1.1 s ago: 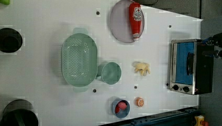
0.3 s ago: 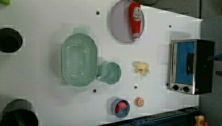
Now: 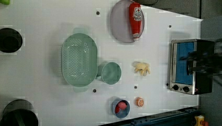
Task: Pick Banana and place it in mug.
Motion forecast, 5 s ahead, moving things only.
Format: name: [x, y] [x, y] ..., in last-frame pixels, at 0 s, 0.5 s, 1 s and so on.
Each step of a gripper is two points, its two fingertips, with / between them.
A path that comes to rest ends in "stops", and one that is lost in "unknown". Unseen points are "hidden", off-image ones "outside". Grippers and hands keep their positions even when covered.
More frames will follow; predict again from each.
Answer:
peeled toy banana: [142, 68] [142, 68] [142, 67] [141, 65] [140, 63] [148, 62] [175, 63] [183, 59] [155, 68] [131, 71] [117, 70]
black two-finger gripper: [180, 59]/[190, 69] [152, 71]/[163, 73] [145, 71]/[154, 72] [142, 70]/[148, 71] [139, 68]/[143, 69] [146, 69]/[149, 69] [172, 70]/[176, 71] [179, 68]/[184, 69] [151, 77]/[157, 78] [128, 81]/[133, 81] [114, 79]/[119, 79]

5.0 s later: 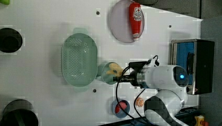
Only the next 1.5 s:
peeled toy banana: [116, 70] [112, 74] stops
black two-finger gripper: [113, 79]/[118, 79] [112, 79]/[122, 79] [134, 68]/[149, 71] [160, 59]/[176, 63]

